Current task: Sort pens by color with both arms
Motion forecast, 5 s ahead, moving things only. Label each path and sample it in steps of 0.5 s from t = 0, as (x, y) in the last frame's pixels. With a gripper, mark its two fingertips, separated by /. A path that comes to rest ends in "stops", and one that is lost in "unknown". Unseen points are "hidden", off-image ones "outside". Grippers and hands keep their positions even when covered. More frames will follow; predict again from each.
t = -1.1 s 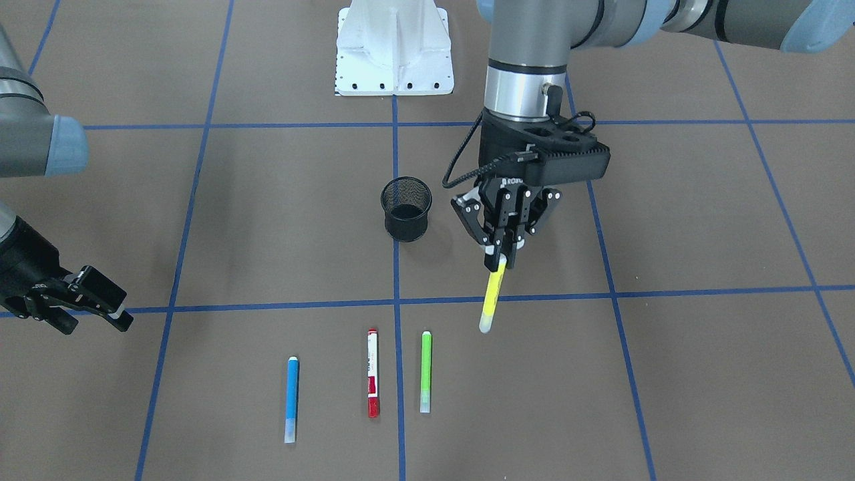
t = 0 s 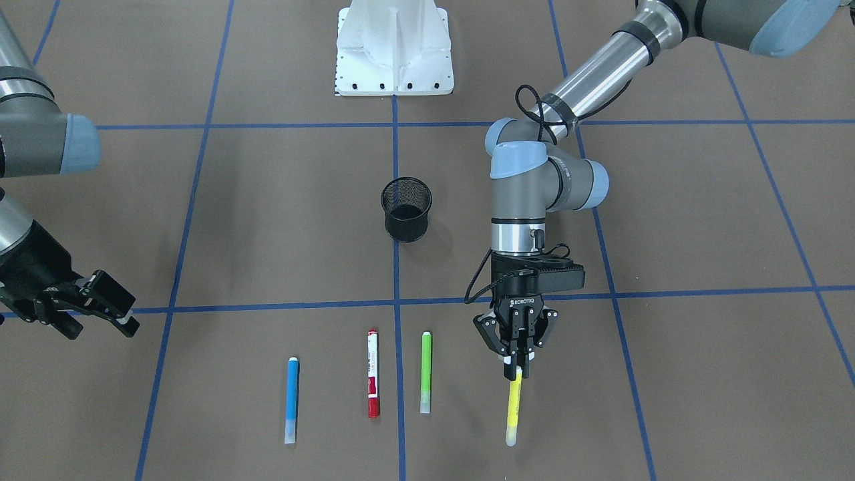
yellow highlighter pen: (514, 402) (505, 392) (498, 385) stops
robot's left gripper: (518, 374)/(508, 376) (525, 365)/(497, 370) (528, 337)/(478, 339) (590, 295)/(537, 295) (736, 289)/(674, 285) outside/(806, 256) outside outside outside outside outside
robot's right gripper: (133, 332)/(81, 334) (135, 332)/(82, 334) (135, 332)/(82, 335) (106, 344)/(50, 345) (25, 347)/outside outside outside outside outside outside outside

